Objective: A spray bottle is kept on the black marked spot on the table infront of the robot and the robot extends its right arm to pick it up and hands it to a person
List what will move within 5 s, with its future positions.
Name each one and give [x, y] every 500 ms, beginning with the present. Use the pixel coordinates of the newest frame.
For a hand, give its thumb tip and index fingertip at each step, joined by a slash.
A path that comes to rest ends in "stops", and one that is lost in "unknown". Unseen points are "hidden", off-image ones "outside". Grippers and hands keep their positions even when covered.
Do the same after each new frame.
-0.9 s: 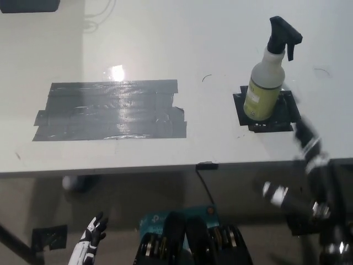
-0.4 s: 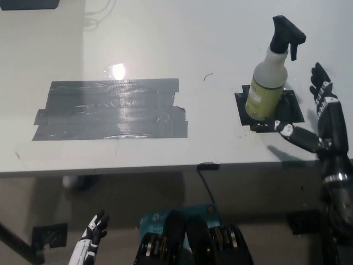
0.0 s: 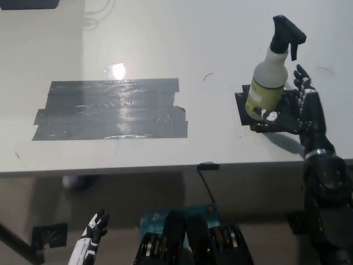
spray bottle with green label: [269, 76] [269, 76] [268, 75] [265, 71] [254, 74] [209, 84] [179, 94] [199, 63] hidden hidden hidden
left robot hand: [103, 209]/[108, 215] [103, 207]/[108, 213] [103, 206]/[108, 212] [103, 204]/[108, 210] [103, 201]/[108, 206] [104, 202]/[109, 208] [105, 203]/[110, 209] [105, 204]/[110, 209] [105, 211]/[110, 217] [106, 206]/[112, 211] [107, 200]/[112, 205]
right robot hand: [254, 110]/[299, 65] [246, 110]/[288, 79] [242, 103]/[281, 80] [238, 91]/[277, 78] [228, 93]/[265, 80] [191, 102]/[222, 80] [165, 112]/[191, 88] [185, 80]/[216, 65] [203, 89]/[238, 30] [249, 166]/[286, 98] [253, 215]/[285, 158]
human hand: outside outside outside outside outside outside [147, 40]/[172, 38] [180, 4]/[200, 19] outside outside outside

